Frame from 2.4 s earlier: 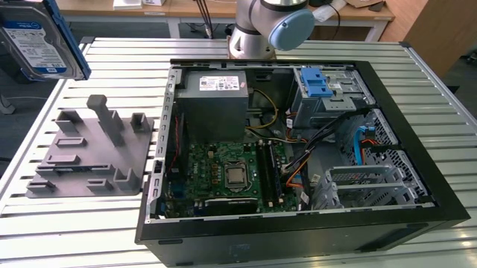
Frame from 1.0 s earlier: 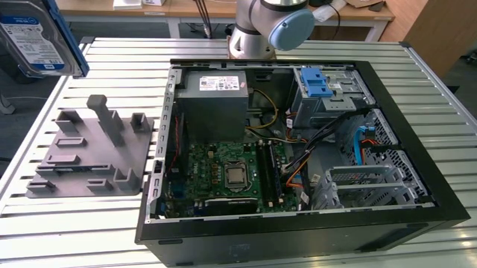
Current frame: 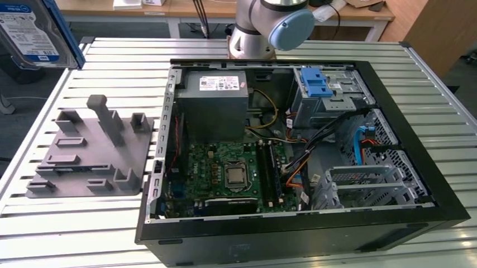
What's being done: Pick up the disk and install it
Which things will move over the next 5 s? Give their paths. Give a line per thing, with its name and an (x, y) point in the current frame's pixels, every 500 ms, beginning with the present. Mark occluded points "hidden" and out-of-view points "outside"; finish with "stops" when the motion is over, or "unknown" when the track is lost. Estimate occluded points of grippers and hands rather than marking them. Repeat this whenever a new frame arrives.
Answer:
hard disk in blue caddy: (31, 26) (27, 22) (22, 15) (19, 10) (16, 7) (17, 7) (19, 7) (23, 7) (27, 7) (30, 7) (31, 7)

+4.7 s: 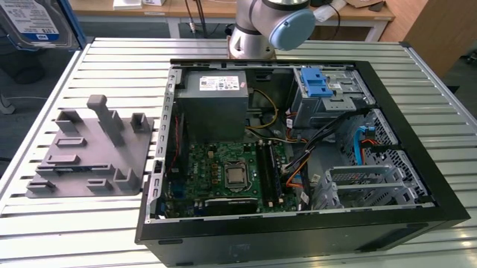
hard disk in blue caddy: (31, 7) (32, 7) (34, 7) (36, 7) (38, 7) (39, 7) (41, 7) (42, 7) (44, 7) stops

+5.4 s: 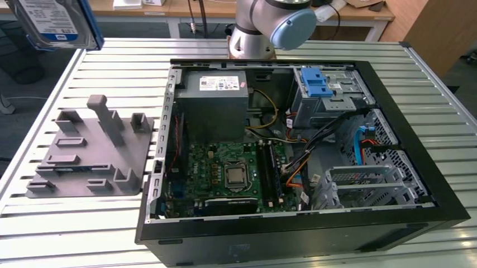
hard disk in blue caddy: (49, 7) (51, 7) (52, 7) (54, 7) (55, 7) (56, 7) (57, 7) (58, 7) stops

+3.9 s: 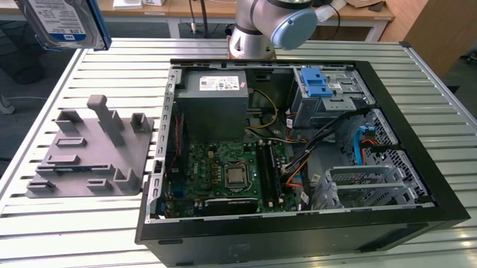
hard disk in blue caddy: (59, 7) (60, 7) (61, 7) (62, 7) (63, 7) (64, 7) (65, 7) stops

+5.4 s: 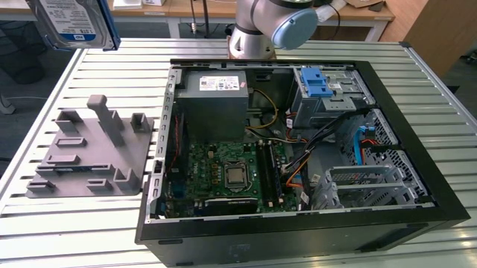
hard disk in blue caddy: (69, 7) (71, 7) (74, 7) (76, 7) (78, 7) (80, 7) (82, 7) (84, 7) stops

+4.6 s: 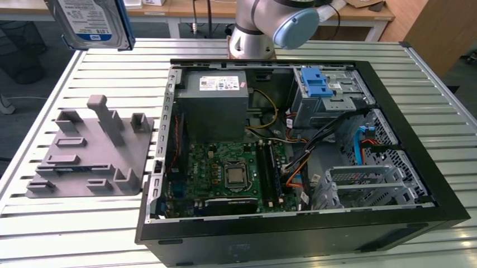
hard disk in blue caddy: (86, 7) (88, 7) (89, 7) (91, 7) (92, 7) (94, 7) (96, 7) (104, 7) (117, 7) (131, 7) (144, 7)

